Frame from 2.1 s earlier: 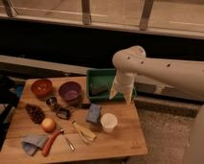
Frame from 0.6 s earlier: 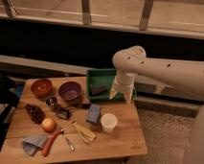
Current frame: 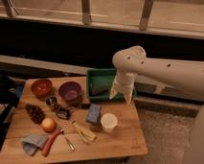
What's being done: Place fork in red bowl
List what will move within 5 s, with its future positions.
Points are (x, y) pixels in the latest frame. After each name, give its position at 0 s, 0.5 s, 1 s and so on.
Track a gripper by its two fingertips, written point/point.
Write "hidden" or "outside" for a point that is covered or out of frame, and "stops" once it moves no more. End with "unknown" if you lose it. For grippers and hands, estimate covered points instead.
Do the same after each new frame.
robot's right gripper: (113, 97)/(131, 103) (104, 97)/(124, 101) (78, 100)/(98, 98) (71, 103)/(91, 99) (62, 108)/(81, 104) (53, 118)/(72, 111) (53, 122)/(72, 115) (53, 125)/(72, 119) (54, 133)/(73, 127) (55, 137)/(74, 132) (55, 140)/(73, 135)

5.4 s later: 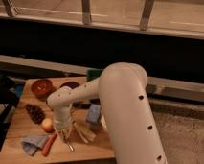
metal fork: (67, 139) (67, 139) (68, 136) (73, 118) (74, 96) (67, 79) (65, 77) (58, 72) (50, 71) (45, 75) (39, 79)
robot's right gripper: (61, 139)/(70, 136) (66, 138)/(67, 138) (69, 134)/(70, 133) (74, 118)/(76, 118) (76, 95)/(77, 94) (68, 75)/(70, 74) (70, 76)/(71, 76) (59, 73)/(60, 72) (51, 68)/(52, 68) (39, 72)/(47, 71) (32, 76)/(50, 75)

